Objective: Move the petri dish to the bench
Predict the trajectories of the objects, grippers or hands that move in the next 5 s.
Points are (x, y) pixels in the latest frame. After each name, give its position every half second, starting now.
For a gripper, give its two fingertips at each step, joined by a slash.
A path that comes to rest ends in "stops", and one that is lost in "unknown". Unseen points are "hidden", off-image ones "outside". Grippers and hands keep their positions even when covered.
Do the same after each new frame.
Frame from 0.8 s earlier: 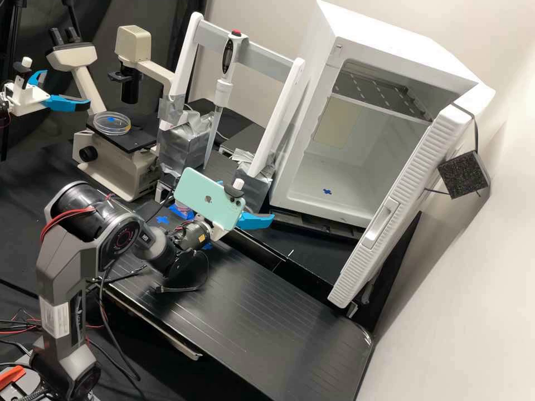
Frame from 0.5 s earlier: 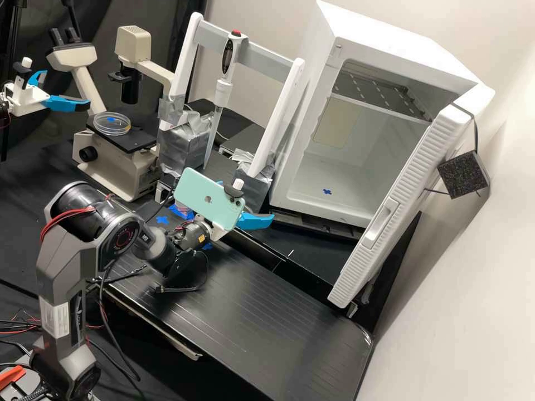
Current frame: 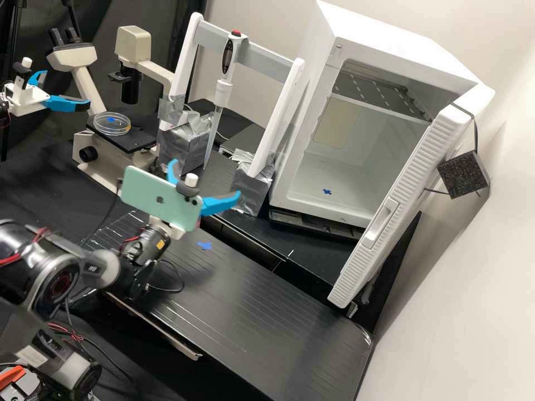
robot's right gripper: (235, 192)/(179, 164) (156, 125)/(85, 121) (131, 111)/(65, 111) (125, 111)/(63, 111) (139, 118)/(80, 111) (140, 119)/(83, 111) (141, 124)/(84, 117) (137, 123)/(101, 119) (136, 123)/(100, 119) (133, 122)/(97, 120) (130, 121)/(94, 119)

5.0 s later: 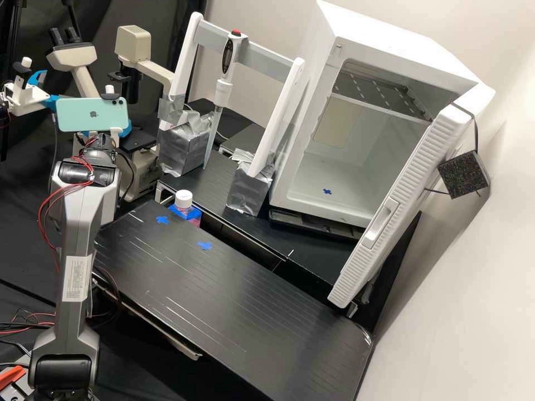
clear petri dish with blue mark: hidden hidden hidden hidden (164, 163) (195, 199) (206, 227) (205, 239) (205, 242) stops
robot's right gripper: (130, 121)/(94, 119) (132, 124)/(96, 122) (138, 118)/(99, 115) (147, 124)/(104, 121) (192, 171)/(152, 163) (223, 213)/(186, 198) (228, 242)/(191, 228) (226, 253)/(188, 238) (234, 264)/(175, 241) (235, 262)/(177, 239) (223, 222)/(160, 205)

